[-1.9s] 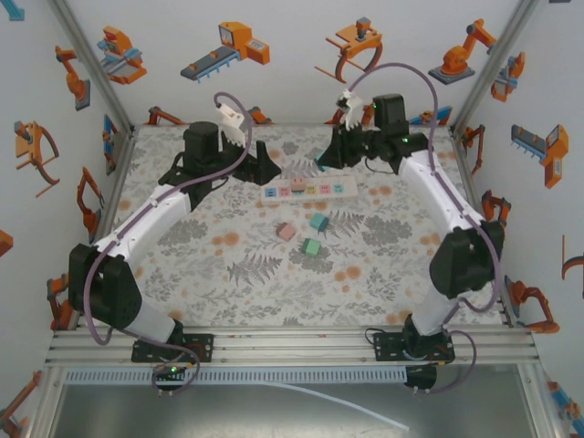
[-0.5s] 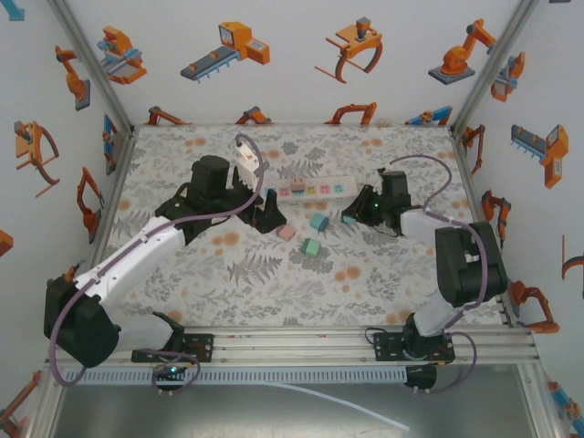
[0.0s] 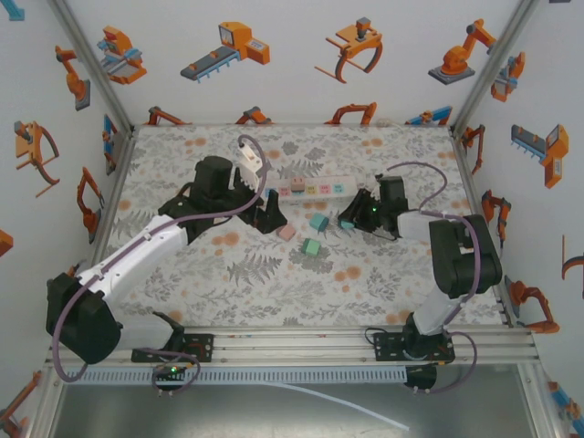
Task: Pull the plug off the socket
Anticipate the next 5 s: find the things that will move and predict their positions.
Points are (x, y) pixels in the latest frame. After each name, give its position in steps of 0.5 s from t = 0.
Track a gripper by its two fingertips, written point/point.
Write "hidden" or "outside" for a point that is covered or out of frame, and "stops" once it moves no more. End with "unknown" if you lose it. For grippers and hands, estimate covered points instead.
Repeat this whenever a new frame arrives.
robot's left gripper: (267, 190)/(288, 207) (264, 190)/(290, 200) (247, 169)/(276, 165) (248, 165)/(270, 158) (253, 177)/(270, 169) (258, 184)/(271, 177) (258, 184)/(270, 178) (257, 184)/(266, 180) stops
robot's right gripper: (346, 205)/(355, 211) (353, 204)/(367, 213) (337, 181)/(356, 177) (306, 181)/(316, 155) (291, 182)/(293, 157) (289, 187)/(289, 171) (288, 183)/(289, 175) (288, 182)/(288, 174) (286, 179)/(288, 172) (287, 177)/(289, 170) (290, 171)/(292, 164)

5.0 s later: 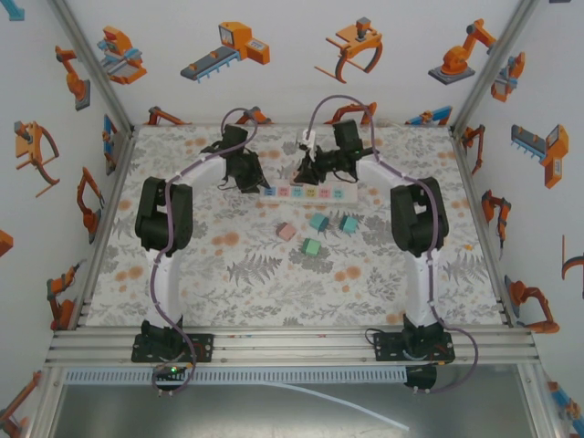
pink plug: (297, 178) (302, 152) (316, 149) (343, 167) (352, 221) (341, 238) (335, 249) (342, 251) stops
robot's left gripper: (255, 181)/(264, 177) (251, 183)/(266, 177) (241, 173)/(267, 166) (262, 176)/(283, 187) (269, 208)/(283, 237) (268, 204)/(284, 233) (267, 205)/(285, 232) (271, 201)/(290, 228) (234, 176)/(265, 192) (166, 193)/(200, 194) (158, 214)/(191, 213)
robot's right gripper: (290, 170)/(292, 163) (295, 149)/(297, 141) (311, 131)/(317, 124) (350, 148)/(359, 146) (359, 202)/(366, 204) (342, 228)/(349, 230) (341, 231)/(347, 234) (351, 230)/(363, 235) (385, 183)/(414, 190) (402, 186)/(434, 193) (400, 198)/(432, 204)

